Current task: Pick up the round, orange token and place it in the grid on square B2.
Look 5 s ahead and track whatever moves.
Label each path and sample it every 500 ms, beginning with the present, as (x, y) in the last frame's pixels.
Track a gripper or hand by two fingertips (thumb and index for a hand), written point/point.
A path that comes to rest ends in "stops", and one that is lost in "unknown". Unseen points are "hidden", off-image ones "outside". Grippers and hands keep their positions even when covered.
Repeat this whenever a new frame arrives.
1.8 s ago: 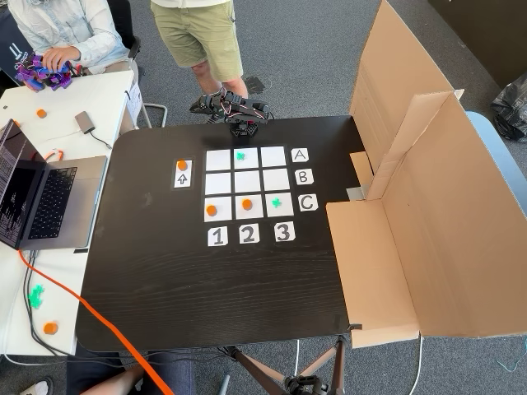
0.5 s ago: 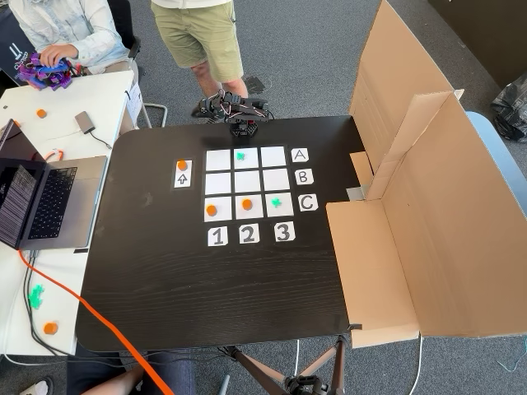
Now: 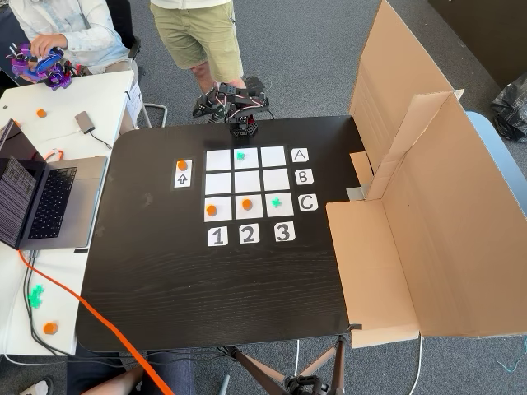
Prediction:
round orange token: (182, 165) (182, 165) (182, 165) (182, 165) (182, 165) (182, 165) (182, 165) (182, 165) (182, 164) (180, 162) (169, 151)
black robot gripper: (193, 115)/(195, 116) (173, 105)/(192, 114) (166, 120)/(189, 125) (159, 136)/(186, 136) (156, 152)/(185, 148) (160, 166)/(188, 157) (161, 171)/(188, 162) (168, 170)/(187, 163) (176, 168)/(187, 163) (174, 166)/(185, 161) (164, 156)/(174, 151)
human hand on the left: (22, 72)/(32, 81) (16, 67)/(25, 77) (15, 72)/(17, 83) (13, 77)/(9, 89) (11, 84)/(5, 95) (10, 90)/(4, 102) (10, 92)/(4, 105) (10, 93)/(6, 106) (10, 93)/(8, 107) (9, 91)/(6, 104) (6, 82)/(1, 93)
human hand on the right: (39, 45)/(32, 54) (28, 41)/(21, 51) (21, 47)/(15, 57) (14, 53)/(9, 64) (9, 58)/(5, 70) (8, 61)/(6, 74) (7, 64)/(7, 77) (7, 65)/(7, 79) (7, 66)/(7, 79) (8, 63)/(6, 75) (8, 53)/(3, 65)

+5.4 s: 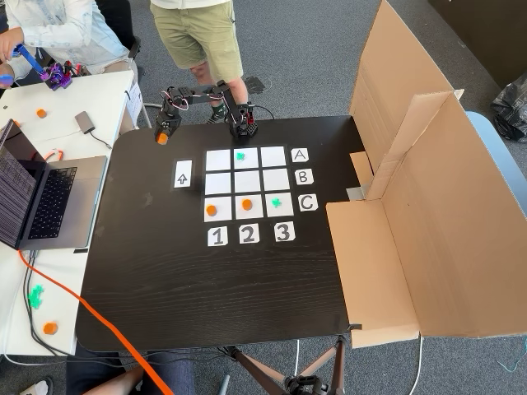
round orange token: (162, 138) (168, 142) (212, 156) (241, 167) (247, 175) stops
black robot gripper: (156, 142)/(167, 138) (162, 145)/(173, 142) (208, 160)/(214, 155) (240, 173)/(242, 165) (246, 181)/(248, 173) (244, 190)/(245, 175) (235, 180)/(238, 165) (202, 145)/(211, 137) (184, 113)/(192, 114) (188, 107)/(191, 109) (190, 110)/(193, 112)
human hand on the left: (5, 76)/(1, 86) (7, 77)/(3, 88) (13, 77)/(20, 89) (21, 82)/(33, 95) (26, 88)/(37, 101) (26, 89)/(39, 103) (19, 83)/(29, 96) (12, 74)/(19, 88) (17, 74)/(26, 85) (25, 61)/(29, 69) (28, 36)/(25, 41)
human hand on the right: (8, 48)/(2, 60) (12, 46)/(2, 56) (23, 43)/(14, 52) (31, 48)/(22, 57) (34, 55)/(25, 65) (33, 55)/(24, 65) (30, 46)/(21, 55) (34, 41)/(25, 50) (43, 50)/(34, 58) (55, 57)/(48, 66) (69, 61)/(64, 69)

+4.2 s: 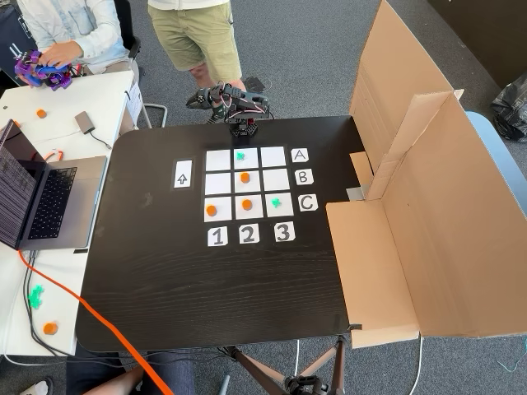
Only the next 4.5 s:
human hand on the left: (22, 76)/(32, 86) (26, 51)/(28, 57) (30, 26)/(23, 29) (36, 11)/(26, 12) (43, 4)/(35, 2) stops
human hand on the right: (47, 55)/(38, 63) (61, 59)/(54, 67) (75, 62)/(70, 71) (83, 64)/(79, 73) (87, 66)/(84, 73) stops

